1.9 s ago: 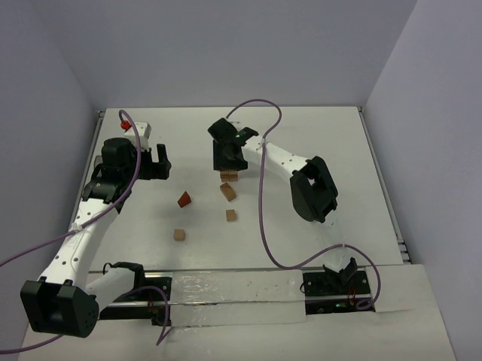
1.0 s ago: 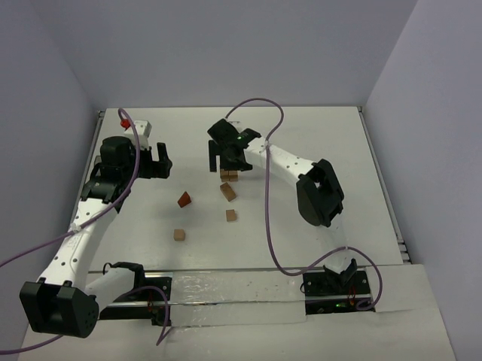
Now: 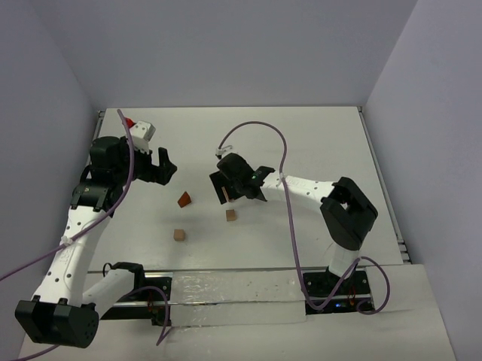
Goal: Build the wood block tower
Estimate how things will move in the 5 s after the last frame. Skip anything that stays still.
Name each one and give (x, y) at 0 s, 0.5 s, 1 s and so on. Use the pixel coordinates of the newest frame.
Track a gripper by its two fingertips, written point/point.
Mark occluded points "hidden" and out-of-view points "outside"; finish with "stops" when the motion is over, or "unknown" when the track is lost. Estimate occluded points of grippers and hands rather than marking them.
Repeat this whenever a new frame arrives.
rectangular wood block: (228, 192) (228, 192) hidden hidden hidden (236, 214) (245, 208) hidden hidden (248, 203) (248, 203)
small wood cube: (231, 215) (231, 215) (231, 215) (231, 215) (233, 220) (235, 225) stops
robot's left gripper: (152, 158)/(176, 166) (155, 156)/(178, 166) (155, 156)/(178, 166) (154, 155)/(177, 165) (156, 155)/(179, 167) (159, 158)/(180, 170) (160, 158)/(181, 171) stops
robot's right gripper: (221, 196)/(241, 187) (217, 193)/(234, 183) (218, 198)/(235, 189) (223, 199)/(231, 195) (228, 215)/(232, 208) (242, 218)/(242, 210) (256, 209)/(257, 201) (253, 208)/(253, 198) (250, 206)/(249, 191) (249, 208)/(248, 197) (249, 209)/(248, 194)

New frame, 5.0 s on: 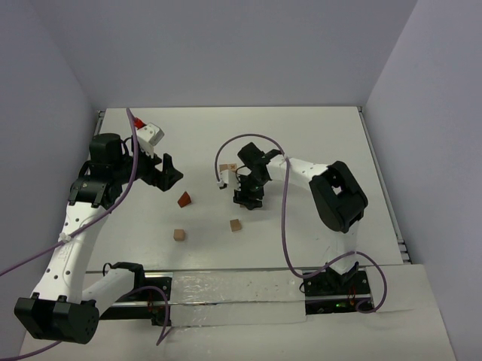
rectangular wood block: (248, 203) (248, 201) (246, 185) (235, 168) (230, 164) stops
robot's left gripper: (163, 160)/(183, 174) (163, 160)/(182, 174) (163, 160)/(183, 174) (164, 161)/(183, 174) (164, 160)/(183, 173) (164, 160)/(183, 173) (165, 160)/(184, 173) (165, 160)/(184, 173) (165, 160)/(184, 173) (164, 160)/(183, 173) (164, 193)/(173, 206)
robot's right gripper: (249, 209)/(248, 195) (245, 203)/(245, 195) (245, 190)/(244, 182) (233, 170)/(232, 163) (229, 167)/(228, 159) (227, 168)/(226, 161) (226, 168)/(225, 161) (226, 169)/(225, 161) (226, 170)/(225, 159) (224, 170)/(222, 152) (244, 181)/(245, 160)

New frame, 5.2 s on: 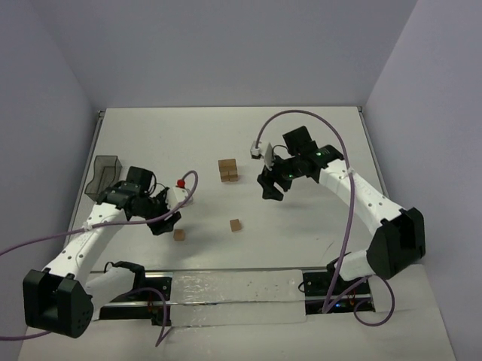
small wood cube: (179, 235) (179, 235) (179, 235) (201, 230) (226, 224) (232, 227) stops
robot's left gripper: (168, 215)/(173, 230) (174, 224)/(177, 240) (178, 232)/(179, 241) (198, 232)/(199, 239) (223, 221)/(224, 227) (231, 225)/(232, 232) (232, 225)/(233, 232) (232, 222)/(234, 232) (236, 210)/(239, 228) (189, 148)/(210, 167) (143, 161)/(171, 169)
robot's right gripper: (263, 197)/(268, 180) (275, 189)/(285, 173) (276, 187)/(286, 172) (276, 188)/(286, 173) (276, 189)/(287, 174) (277, 188)/(288, 174) (278, 188)/(288, 173) (278, 188)/(288, 174) (278, 189)/(289, 175) (259, 199)/(273, 179) (234, 207)/(251, 194)

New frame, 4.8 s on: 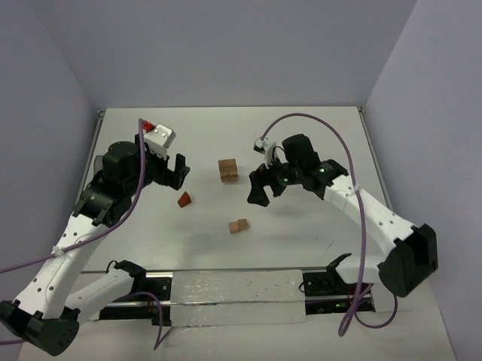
small wood cube: (242, 225) (242, 225) (242, 225) (242, 225) (242, 225) (243, 225) (243, 224) (241, 207) (240, 172) (239, 153) (236, 156)
small wood cube: (233, 227) (233, 227) (233, 227) (233, 227) (233, 227) (234, 227) (234, 226) (232, 209) (232, 173) (231, 154) (228, 156)
robot's left gripper: (164, 154)/(189, 167) (138, 166)/(166, 171) (136, 168)/(164, 172) (136, 168)/(164, 172) (137, 168)/(165, 172) (137, 168)/(165, 173) (137, 168)/(165, 173) (138, 167)/(165, 172) (138, 166)/(166, 171) (140, 161)/(168, 167) (146, 159)/(172, 164)
robot's right gripper: (248, 200)/(262, 184) (223, 219)/(244, 205) (228, 226)/(251, 215) (228, 230)/(251, 221) (229, 229)/(249, 221) (230, 229)/(248, 222) (231, 228)/(247, 222) (229, 212)/(246, 207) (225, 173)/(243, 170) (226, 155)/(244, 152) (223, 157)/(240, 154)

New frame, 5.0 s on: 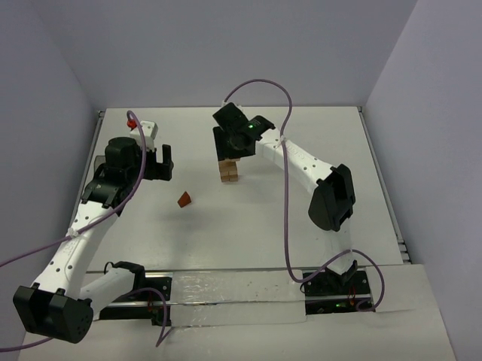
robot's left gripper: (146, 159)/(172, 163) (147, 159)/(173, 164) (147, 158)/(173, 162) (147, 158)/(174, 162) (148, 158)/(174, 163) (148, 158)/(174, 163) (153, 160)/(178, 167) (164, 177)/(180, 189) (179, 189)/(190, 198) (185, 193)/(193, 202) (183, 192)/(191, 201)
robot's right gripper: (222, 158)/(240, 155) (221, 161)/(238, 157) (221, 162)/(238, 158) (220, 161)/(237, 157) (219, 161)/(237, 157) (216, 161)/(240, 156) (216, 160)/(241, 154) (236, 150)/(260, 141) (282, 144)/(305, 142) stops

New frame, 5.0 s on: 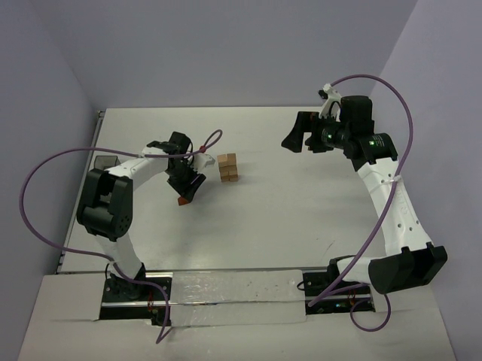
red-brown triangular block: (184, 199) (184, 199) (184, 199) (185, 200) (196, 172) stops
robot's left gripper: (183, 192)/(191, 201) (186, 190)/(192, 202) (188, 191)/(191, 199) (189, 193)/(191, 199) (192, 165)/(195, 173) (193, 161)/(194, 167) (190, 163)/(190, 171) stops
robot's right gripper: (283, 143)/(305, 142) (283, 144)/(304, 143) (283, 145)/(304, 144) (281, 145)/(301, 145) (255, 148)/(269, 139) (221, 154)/(223, 132) (213, 168)/(209, 151) (202, 178)/(199, 166) (201, 177)/(199, 166) (199, 176)/(198, 165) (199, 177)/(198, 169)

